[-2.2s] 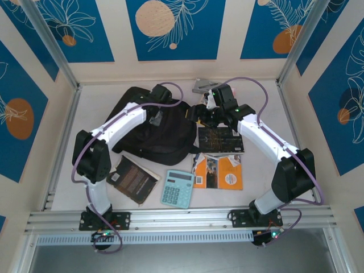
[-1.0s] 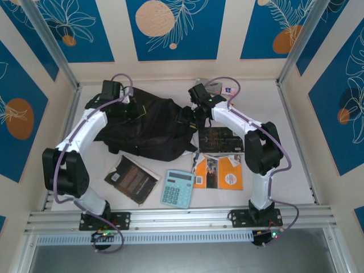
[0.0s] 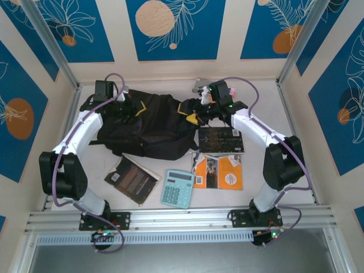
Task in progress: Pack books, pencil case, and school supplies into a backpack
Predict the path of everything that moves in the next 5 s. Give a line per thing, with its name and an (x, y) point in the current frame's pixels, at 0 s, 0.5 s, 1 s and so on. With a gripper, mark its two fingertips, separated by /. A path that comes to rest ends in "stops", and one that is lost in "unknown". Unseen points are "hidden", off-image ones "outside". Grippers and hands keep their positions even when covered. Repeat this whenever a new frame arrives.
black backpack: (144, 125) (144, 125) (144, 125) (145, 126) (146, 126) (148, 126) (151, 122) (151, 121) (150, 122) (150, 126) (152, 128)
left gripper: (145, 107)/(142, 111) (146, 105)/(143, 108) (146, 106)/(143, 109) (147, 107)/(140, 115) (151, 119)/(143, 125) (155, 141)/(147, 143) (156, 138)/(152, 141) (154, 137)/(150, 140) (149, 140)/(145, 143) (150, 143)/(144, 144) (173, 126)/(164, 129)
right gripper: (178, 110)/(187, 119) (173, 123)/(186, 135) (161, 125)/(171, 140) (160, 124)/(168, 133) (158, 122)/(165, 126) (155, 120)/(162, 124) (156, 117)/(161, 121) (161, 111)/(168, 120) (172, 102)/(180, 114) (177, 102)/(183, 108) (175, 102)/(179, 106)

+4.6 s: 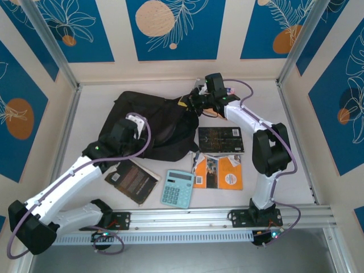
light blue calculator: (177, 189) (177, 189) (177, 189) (177, 189) (177, 189) (177, 189) (177, 189) (177, 189) (178, 185) (179, 167) (181, 149)
left gripper: (151, 143)/(144, 144) (179, 121)/(169, 125) (181, 122)/(173, 125) (167, 118)/(163, 120) (152, 104)/(150, 106) (159, 113)/(157, 115) (155, 111)/(153, 113) (155, 111)/(153, 114) (155, 111)/(153, 113) (155, 110)/(152, 112) (154, 108)/(152, 110)
right gripper: (178, 103)/(183, 107) (174, 102)/(177, 105) (174, 102)/(177, 105) (175, 101)/(181, 105) (178, 97)/(189, 104) (187, 146)/(198, 149) (180, 164)/(193, 161) (178, 169)/(191, 167) (179, 170)/(189, 169) (185, 155)/(192, 155) (190, 140)/(195, 142)

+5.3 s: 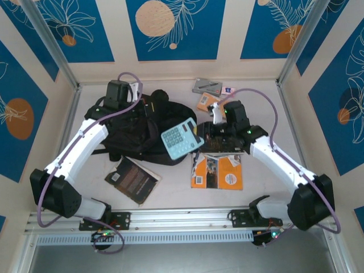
light blue calculator: (181, 139) (170, 123) hidden hidden hidden hidden hidden hidden hidden hidden hidden
worn dark brown paperback book: (133, 180) (133, 180) (133, 180) (133, 180) (133, 180) (133, 180) (133, 180) (132, 180) (137, 180) (157, 182) (158, 182)
left gripper: (154, 107)/(151, 109) (155, 99)/(153, 101) (157, 96)/(155, 98) (159, 95)/(157, 97) (158, 100)/(156, 102) (156, 104)/(154, 106) (153, 106)/(151, 109) (150, 105)/(148, 107) (150, 105)/(147, 108) (155, 107)/(150, 110) (153, 123)/(146, 126)
right gripper: (194, 130)/(197, 134) (182, 115)/(185, 120) (161, 117)/(164, 121) (154, 119)/(159, 128) (166, 129)/(173, 133) (162, 153)/(170, 154) (146, 181)/(153, 183) (148, 183)/(154, 185) (158, 181)/(162, 184) (179, 180)/(183, 183) (181, 180)/(184, 183)

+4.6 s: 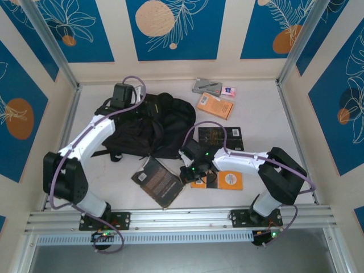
worn dark brown paperback book: (159, 182) (157, 182) (156, 182) (154, 182) (151, 183) (150, 184) (151, 185) (156, 181) (168, 168) (172, 156) (172, 148)
left gripper: (158, 108)/(151, 111) (151, 127)/(145, 130) (145, 155)/(141, 158) (140, 177)/(138, 180) (139, 177)/(137, 181) (138, 177)/(136, 181) (138, 177)/(136, 181) (140, 167)/(136, 172) (142, 151)/(139, 159) (153, 142)/(146, 153) (156, 139)/(148, 151)
right gripper: (181, 180)/(185, 183) (181, 180)/(184, 183) (179, 180)/(182, 183) (174, 182)/(179, 186) (166, 185)/(174, 189) (165, 188)/(172, 190) (159, 190)/(167, 191) (161, 184)/(167, 187) (174, 168)/(178, 171) (176, 154)/(180, 158) (176, 146)/(180, 150)

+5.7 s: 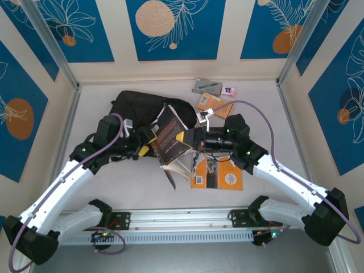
worn dark brown paperback book: (171, 139) (169, 137) (168, 137) (167, 138) (162, 137) (164, 134) (165, 136) (166, 139) (162, 135) (151, 121) (144, 109)
left gripper: (157, 136)/(148, 148) (153, 132)/(149, 139) (150, 129)/(147, 133) (149, 125)/(147, 129) (149, 120)/(148, 125) (151, 117)/(149, 121) (155, 119)/(153, 123) (158, 122)/(156, 126) (154, 119)/(152, 124) (140, 108)/(138, 112) (132, 98)/(130, 103)
right gripper: (176, 137)/(179, 140) (174, 137)/(177, 140) (174, 139)/(177, 143) (175, 140)/(180, 144) (178, 137)/(191, 145) (172, 130)/(180, 140) (176, 130)/(183, 139) (179, 130)/(186, 137) (179, 134)/(185, 142) (182, 134)/(185, 142) (179, 129)/(179, 137)

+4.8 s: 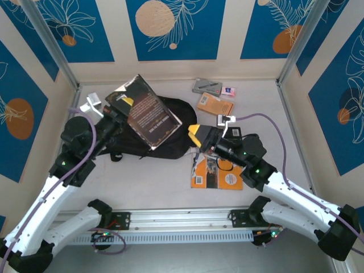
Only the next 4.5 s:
black backpack: (149, 125) (149, 125) (149, 125) (149, 125) (149, 125) (149, 125) (150, 125) (150, 125) (152, 132) (152, 132)
worn dark brown paperback book: (144, 112) (144, 108) (145, 113) (154, 116) (191, 124) (220, 130) (219, 131) (218, 133) (201, 125) (187, 124)
left gripper: (133, 101)/(131, 105) (132, 97)/(129, 101) (133, 102)/(130, 107) (140, 105)/(136, 111) (166, 110)/(160, 113) (186, 114)/(179, 115) (182, 119)/(177, 120) (178, 125)/(175, 125) (163, 118)/(160, 120) (174, 117)/(171, 119)
right gripper: (189, 127)/(189, 134) (167, 130)/(169, 139) (163, 122)/(168, 133) (173, 117)/(175, 122) (202, 126)/(206, 130) (227, 133)/(231, 137) (230, 135)/(233, 139) (233, 136)/(235, 140) (211, 122)/(214, 125) (200, 122)/(202, 125)

